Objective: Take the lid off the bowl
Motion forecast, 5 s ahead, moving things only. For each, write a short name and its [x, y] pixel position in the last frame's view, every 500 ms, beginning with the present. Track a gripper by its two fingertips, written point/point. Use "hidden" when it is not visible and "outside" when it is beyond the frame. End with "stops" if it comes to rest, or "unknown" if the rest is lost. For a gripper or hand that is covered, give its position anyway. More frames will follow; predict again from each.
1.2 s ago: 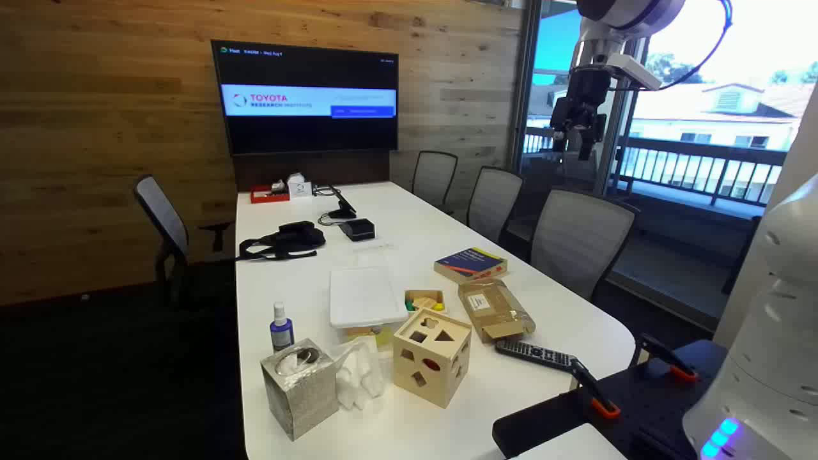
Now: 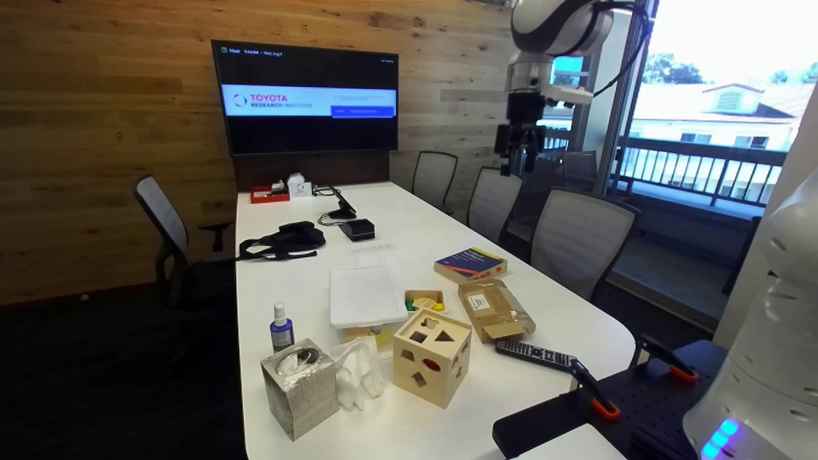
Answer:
gripper: [526, 173]/[505, 176] [466, 201]/[451, 214] [423, 234]/[414, 252] [395, 270]/[389, 290] [379, 294]/[374, 316] [367, 304]/[366, 329] [364, 305]/[365, 331] [364, 303]/[366, 331] [365, 306]/[366, 334] [366, 309]/[367, 334] [364, 312]/[364, 327]

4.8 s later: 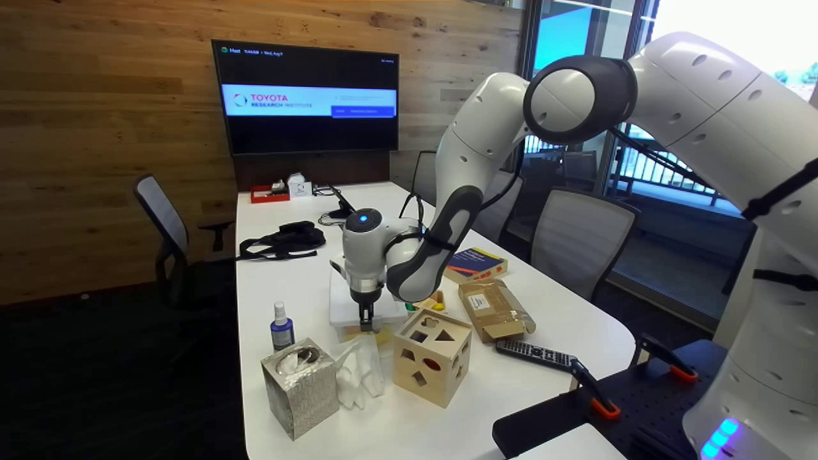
white plastic lid: [366, 294] [365, 292] [364, 289] [363, 286] [362, 280] [364, 265] [367, 253] [375, 248] [386, 254] stops
clear plastic container of blocks: [368, 313] [367, 311] [367, 309] [367, 308] [366, 305] [368, 300] [369, 296] stops
gripper: [366, 312]/[366, 329] [362, 312]/[363, 323] [363, 311]/[364, 321] [364, 309]/[364, 319] [361, 301]/[362, 310] [361, 280]/[360, 289] [365, 255]/[361, 265] [371, 244]/[365, 253] [389, 235]/[382, 243] [409, 235]/[401, 242] [422, 229]/[403, 241]

